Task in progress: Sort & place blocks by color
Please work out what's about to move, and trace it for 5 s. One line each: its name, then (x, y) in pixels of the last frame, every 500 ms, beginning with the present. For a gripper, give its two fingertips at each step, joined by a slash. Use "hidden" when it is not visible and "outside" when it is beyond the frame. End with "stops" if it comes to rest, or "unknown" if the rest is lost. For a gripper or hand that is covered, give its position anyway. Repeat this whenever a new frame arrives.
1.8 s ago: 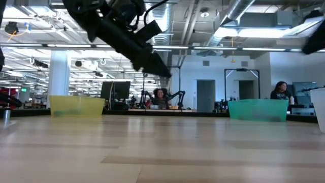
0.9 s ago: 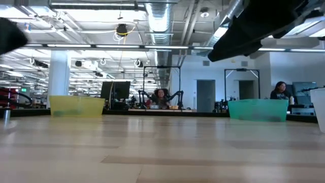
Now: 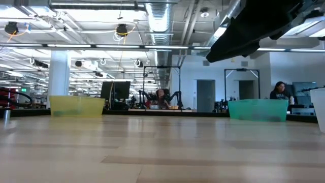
yellow block: hidden (64, 71) (88, 65) (118, 58) (125, 57) (127, 58) (213, 45) hidden hidden hidden hidden
robot's left gripper: outside (49, 83)/(37, 86) (109, 45)/(103, 49) (134, 51)/(131, 55) (134, 48)/(131, 52) (134, 48)/(131, 50) (130, 52)/(130, 57) (135, 56)/(138, 60) (140, 63)/(144, 66) (147, 45)/(155, 47) (166, 57)/(170, 59)
robot's right gripper: (212, 51)/(207, 59) (161, 26)/(166, 48) (130, 34)/(138, 69) (116, 39)/(129, 69) (118, 40)/(127, 64) (119, 49)/(125, 65) (192, 43)/(195, 55) outside outside outside (234, 20)/(230, 24)

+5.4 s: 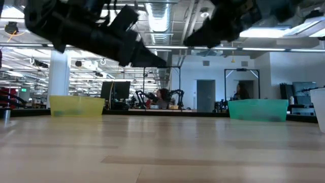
robot's left gripper: (164, 64)/(167, 64) (125, 39)/(126, 38) (103, 22)/(103, 22) (94, 26)/(94, 26) (92, 37)/(92, 36) (89, 43)/(89, 43) (89, 51)/(89, 51) stops
robot's right gripper: (187, 39)/(185, 42) (210, 38)/(210, 38) (234, 24)/(234, 25) (255, 15)/(255, 16) (257, 24)/(257, 24) (257, 34)/(257, 35) (251, 48)/(251, 49) (251, 50)/(250, 50) stops

